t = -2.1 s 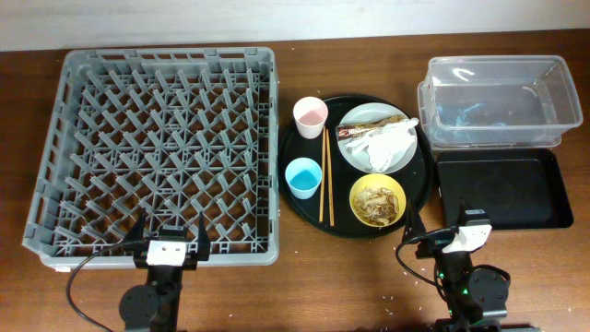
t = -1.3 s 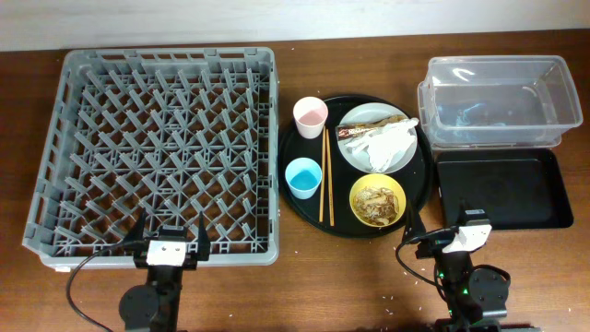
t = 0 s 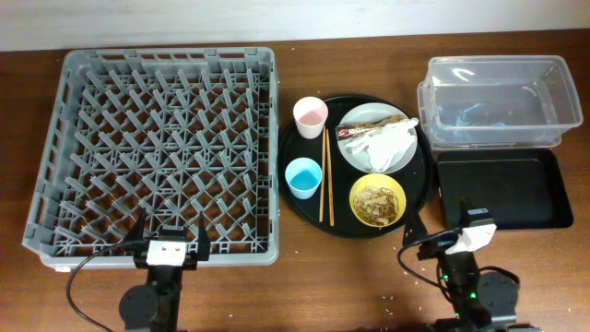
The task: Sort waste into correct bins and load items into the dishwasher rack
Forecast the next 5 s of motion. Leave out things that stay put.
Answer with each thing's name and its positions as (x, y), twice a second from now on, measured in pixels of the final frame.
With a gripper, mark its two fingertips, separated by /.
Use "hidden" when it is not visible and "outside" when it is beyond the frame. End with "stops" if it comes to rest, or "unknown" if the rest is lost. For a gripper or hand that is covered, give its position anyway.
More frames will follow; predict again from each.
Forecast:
crumpled white napkin: (383, 144) (383, 144) (383, 144) (383, 144) (384, 144) (384, 143) (393, 122) (406, 100) hidden (477, 114) (478, 113)
brown and gold wrapper: (371, 126) (371, 126) (371, 126) (371, 126) (370, 127) (369, 130) (368, 131) (368, 132) (368, 132) (368, 132) (387, 126)
robot's right gripper: (410, 200)/(458, 193) (416, 164)/(467, 156) (374, 126)/(412, 124) (363, 112)/(394, 138) (366, 120)/(394, 147) (378, 139)/(378, 139) (397, 86)/(397, 86) (464, 77)/(464, 77) (466, 68)/(496, 97) (368, 90)/(403, 110) (366, 128)/(377, 137)

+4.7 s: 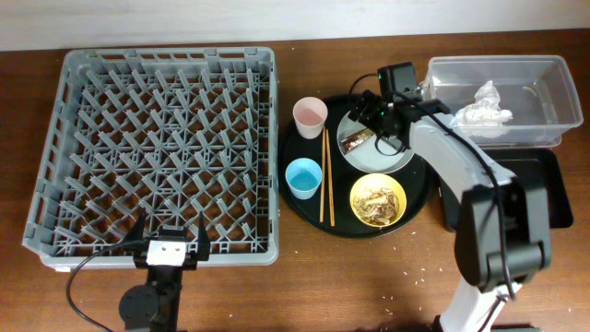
brown and gold wrapper: (368, 132) (400, 122) (433, 112) (466, 102) (463, 95) stops
yellow bowl: (377, 199) (377, 199) (377, 199) (377, 199) (377, 199) (377, 199) (379, 200) (384, 196) (422, 172) (478, 159) (489, 169)
food scraps: (376, 205) (376, 205) (376, 205) (376, 205) (376, 205) (376, 205) (378, 206) (384, 202) (423, 178) (483, 170) (491, 183)
robot's right gripper: (358, 112)/(390, 135) (371, 135)/(371, 135) (423, 84)/(423, 84) (480, 72)/(495, 94) (440, 105)/(470, 125) (355, 179)/(387, 177) (347, 209)/(363, 202) (360, 208)/(360, 208) (397, 167)/(397, 167) (467, 148)/(467, 148) (486, 158)/(486, 158)

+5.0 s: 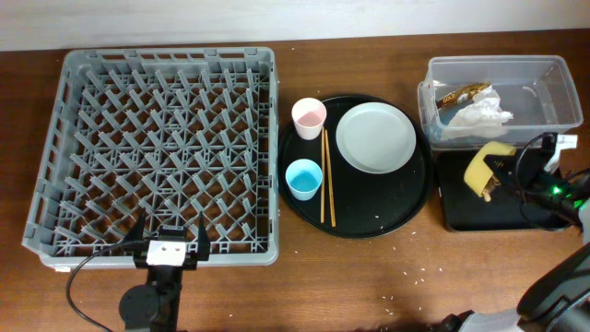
yellow bowl: (489, 169) (495, 170) (501, 172) (482, 172) (442, 175) (392, 186) (379, 196) stops
food scraps: (491, 183) (484, 189) (476, 195) stops
robot's right gripper: (486, 158)/(486, 158) (490, 153)/(490, 153) (514, 159)/(514, 159) (506, 160)/(506, 160) (431, 161)/(431, 161) (359, 195)/(360, 195) (353, 202)/(365, 200) (324, 163)/(353, 158) (316, 164)/(345, 164) (307, 165)/(333, 164) (311, 168)/(329, 167)

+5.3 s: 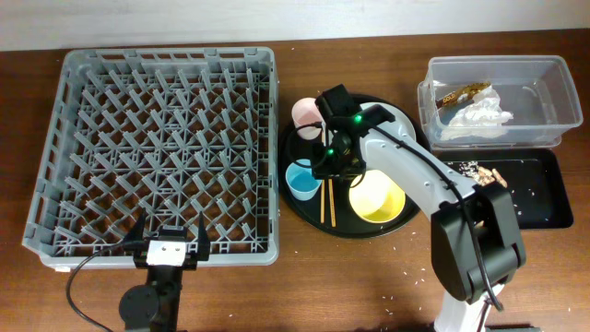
blue cup: (303, 180) (310, 166) (323, 148) (329, 139) (323, 125) (295, 125) (265, 137) (251, 145) (247, 147) (242, 142) (235, 135)
robot's left gripper: (146, 210)/(198, 213) (151, 206)/(203, 212) (162, 180)/(214, 192) (234, 126)/(255, 146) (261, 156)/(260, 151) (261, 161)/(259, 142) (260, 158)/(260, 143) (259, 158)/(259, 141) (259, 155)/(259, 142) (248, 131)/(249, 126) (226, 142)/(242, 129)
robot's right gripper: (313, 173)/(327, 173) (320, 175)/(320, 175) (346, 146)/(346, 146) (344, 144)/(344, 144) (348, 129)/(348, 129) (306, 125)/(306, 125) (276, 138)/(276, 138) (262, 148)/(262, 148) (263, 151)/(263, 151) (267, 143)/(277, 147) (320, 144)/(346, 152)

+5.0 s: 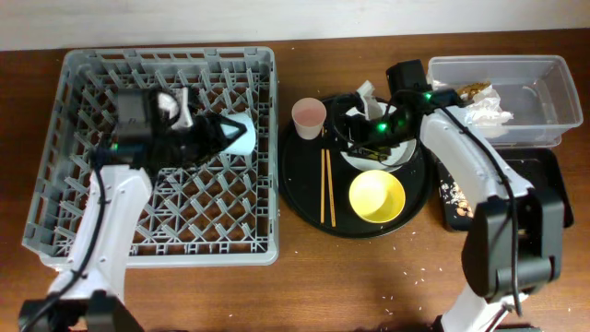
blue cup: (234, 135) (238, 162) (241, 190) (243, 203) (244, 206) stops
pink cup: (309, 118) (309, 118) (309, 118) (309, 118) (309, 118) (309, 118) (313, 119) (315, 125) (330, 122) (309, 114) (293, 110)
robot's left gripper: (225, 141)/(243, 129) (224, 174)/(254, 175) (230, 195)/(259, 199) (229, 196)/(258, 200) (221, 177)/(261, 181) (203, 135)/(245, 133) (203, 135)/(245, 133) (210, 135)/(251, 132) (260, 122)/(296, 112) (281, 132)/(294, 117) (282, 130)/(290, 115)
robot's right gripper: (322, 145)/(349, 152) (335, 145)/(370, 149) (336, 146)/(371, 150) (336, 147)/(371, 151) (332, 114)/(365, 117) (316, 108)/(333, 112) (326, 118)/(335, 120) (335, 126)/(335, 126) (344, 124)/(344, 124) (328, 113)/(328, 113) (301, 97)/(301, 97)

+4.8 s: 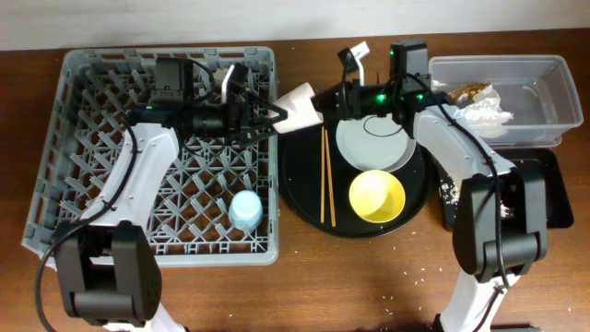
pink cup: (297, 109) (287, 112) (277, 115) (266, 118) (259, 125) hidden hidden hidden (252, 163) (252, 163) hidden
robot's left gripper: (279, 128)/(287, 115) (285, 131)/(293, 116) (275, 126)/(279, 111) (275, 125)/(278, 114) (267, 124)/(276, 113) (221, 137)/(247, 130) (226, 141)/(256, 141) (231, 150)/(259, 151) (230, 152)/(264, 153) (259, 123)/(294, 126) (317, 149)/(348, 153)
robot's right gripper: (307, 104)/(307, 104) (294, 102)/(294, 102) (277, 121)/(277, 121) (278, 124)/(278, 124) (288, 113)/(294, 118) (327, 119)/(351, 129) (352, 122)/(388, 124) (353, 125)/(389, 127) (353, 125)/(390, 127) (363, 123)/(394, 127) (408, 111)/(445, 118)

